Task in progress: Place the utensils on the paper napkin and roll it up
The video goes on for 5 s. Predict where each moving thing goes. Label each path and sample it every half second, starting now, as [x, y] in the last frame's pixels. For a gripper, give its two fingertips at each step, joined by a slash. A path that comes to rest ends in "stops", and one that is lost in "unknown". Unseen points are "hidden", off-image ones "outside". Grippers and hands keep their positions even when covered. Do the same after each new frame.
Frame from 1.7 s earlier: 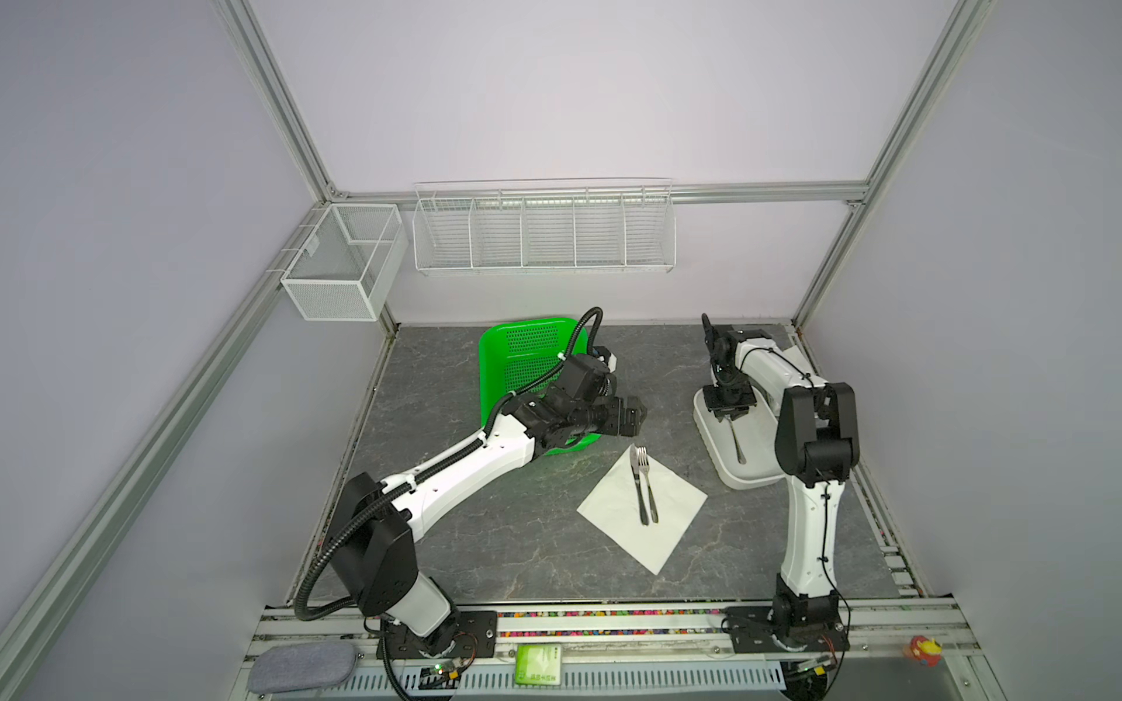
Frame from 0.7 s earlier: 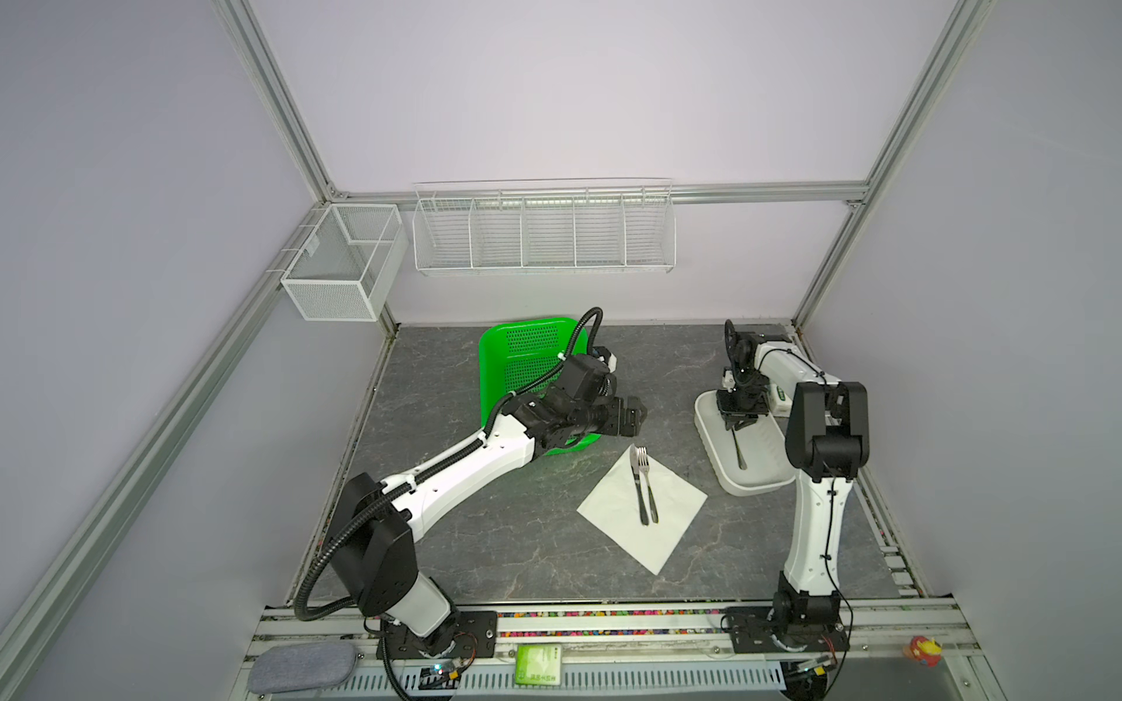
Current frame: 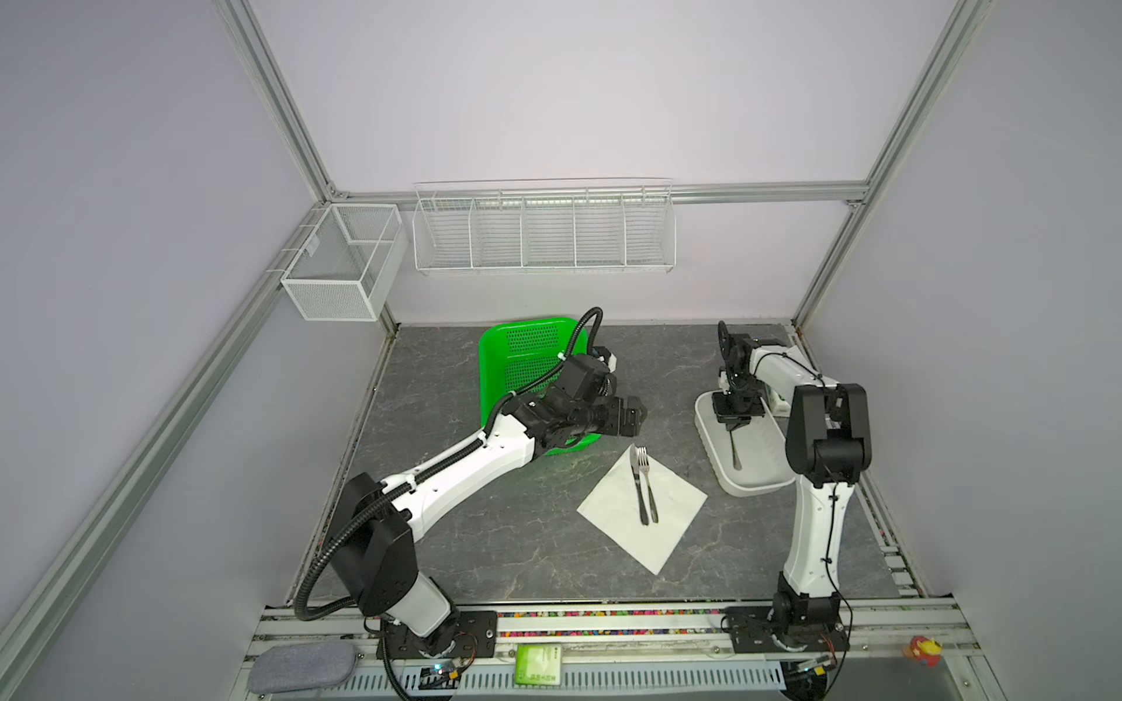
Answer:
metal spoon: [733, 438] [744, 429] [707, 444] [647, 478] [632, 488] stops
robot's left gripper: [601, 409]/[644, 413] [602, 408]/[645, 412] [592, 408]/[636, 412] [561, 430]/[606, 432] [549, 458]/[592, 459] [551, 458]/[594, 459] [557, 464]/[599, 466] [573, 473]/[614, 478] [559, 468]/[601, 469] [534, 456]/[577, 453] [549, 476]/[587, 476]
robot's right gripper: [729, 429]/[731, 428] [741, 413]/[743, 413] [716, 413]/[718, 413] [643, 463]/[645, 463] [627, 480]/[629, 479] [629, 478]/[632, 478] [629, 475]/[636, 474] [661, 465]/[675, 464] [689, 501]/[707, 504] [719, 491]/[737, 496] [689, 519]/[707, 524]

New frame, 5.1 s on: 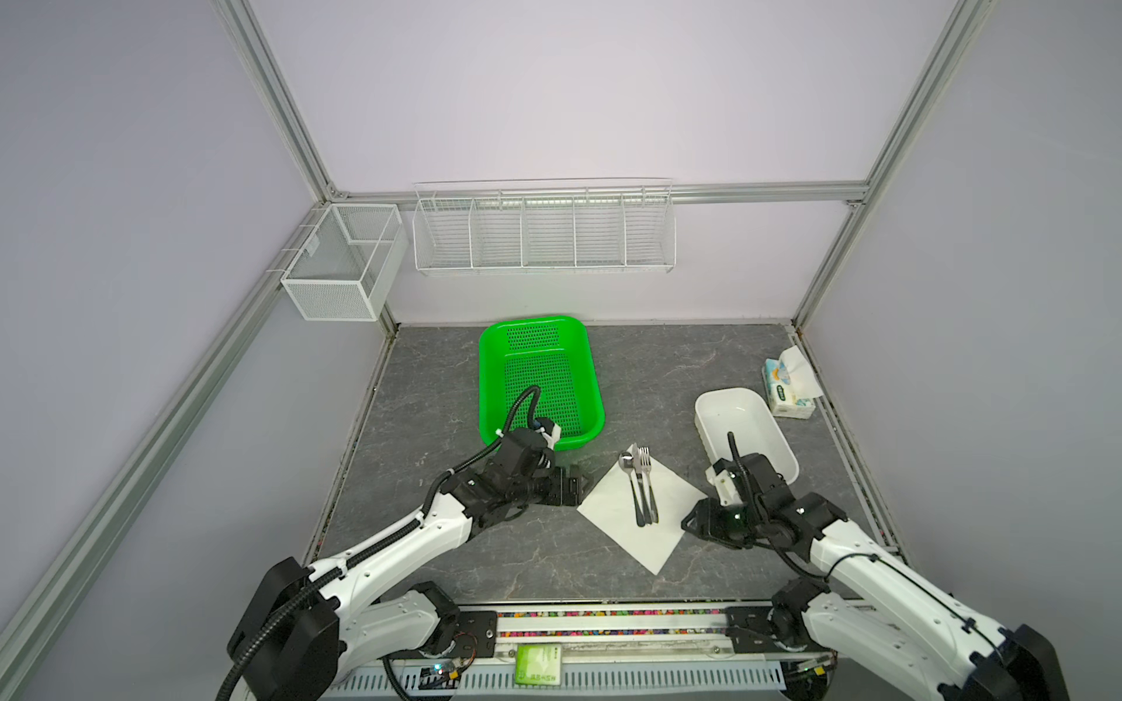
robot's left gripper: [553, 478]/[590, 480] [565, 480]/[600, 484] [565, 481]/[600, 485] [570, 487]/[603, 493] [585, 505]/[609, 511] [601, 516]/[624, 538] [615, 516]/[629, 542] [623, 515]/[632, 535] [633, 508]/[644, 528] [643, 509]/[651, 522] [648, 521]/[649, 523]
robot's right gripper: [683, 525]/[699, 531] [662, 558]/[678, 568] [648, 557]/[664, 567] [637, 537]/[654, 547] [635, 520]/[652, 531] [638, 515]/[655, 526] [639, 514]/[656, 525] [640, 514]/[657, 526] [655, 513]/[674, 526] [668, 524]/[681, 531] [669, 526]/[683, 530]

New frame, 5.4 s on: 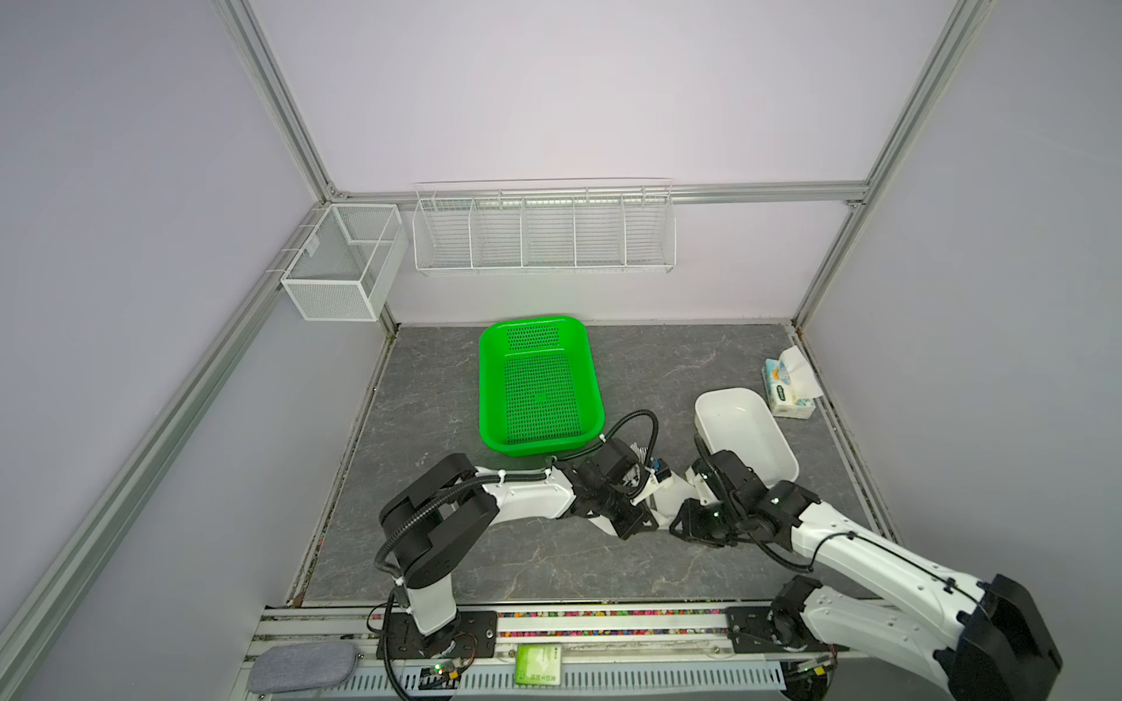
robot's left gripper: [654, 525]/[656, 528] [646, 519]/[652, 524] [640, 513]/[646, 518] [639, 510]/[647, 517] [633, 500]/[641, 507] [628, 507]/[632, 511] [626, 511]/[630, 514] [633, 505]/[637, 508] [637, 506]/[640, 508] stops
robot's right gripper: [671, 530]/[684, 533] [664, 528]/[674, 530] [657, 520]/[664, 521] [652, 512]/[659, 514] [654, 512]/[661, 514] [658, 516]/[665, 519] [658, 515]/[665, 518] stops

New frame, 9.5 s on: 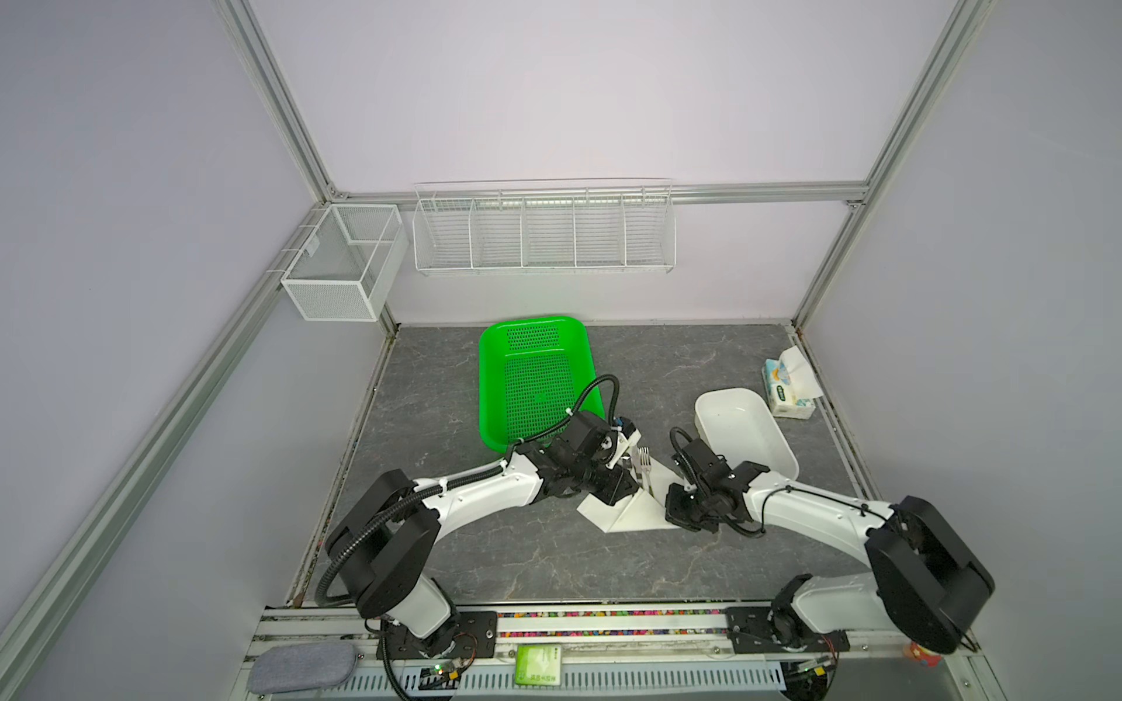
robot's left gripper: [632, 487]/[637, 489] [639, 515]/[642, 517] [634, 518]/[638, 519] [634, 518]/[638, 520] [629, 521]/[634, 523] [621, 529]/[627, 531] [618, 528]/[623, 530] [612, 528]/[617, 530] [596, 525]/[602, 526] [635, 500]/[639, 502] [646, 515]/[648, 516]

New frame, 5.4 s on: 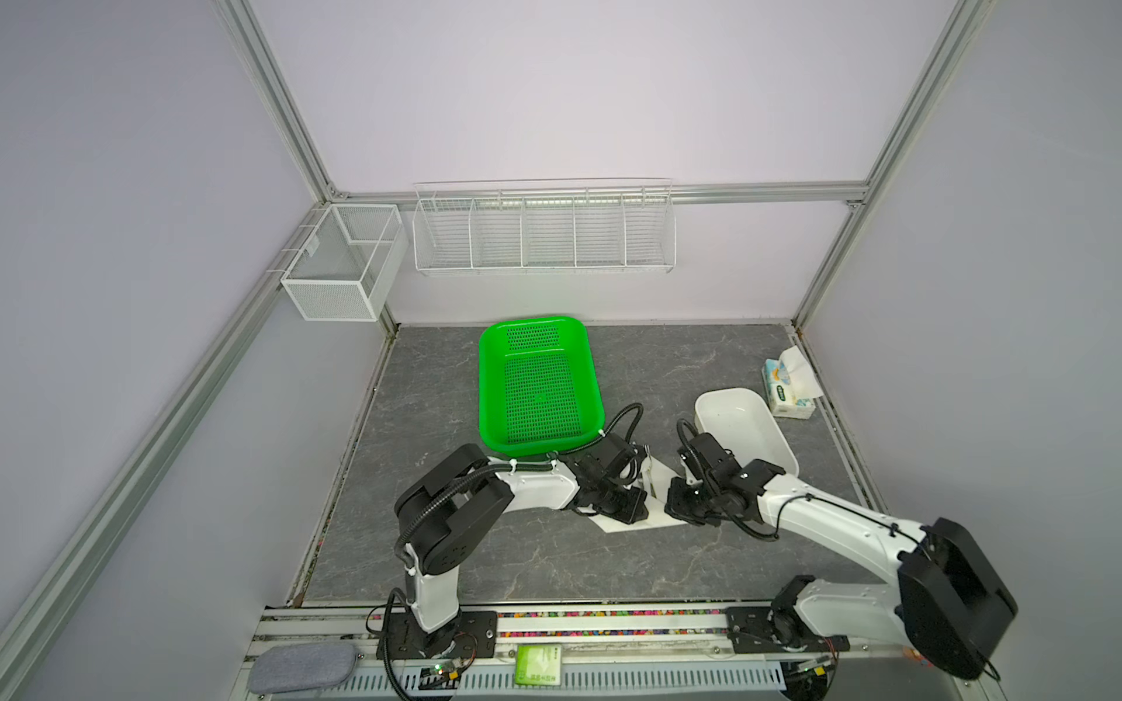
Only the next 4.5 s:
robot's right gripper: [666, 509]/[672, 511] [675, 515]/[681, 519] [685, 513]/[692, 517] [705, 507]/[714, 513] [691, 501]/[703, 509] [679, 499]/[693, 508] [666, 487]/[684, 499] [667, 502]/[684, 514] [680, 499]/[700, 512] [680, 485]/[698, 500]

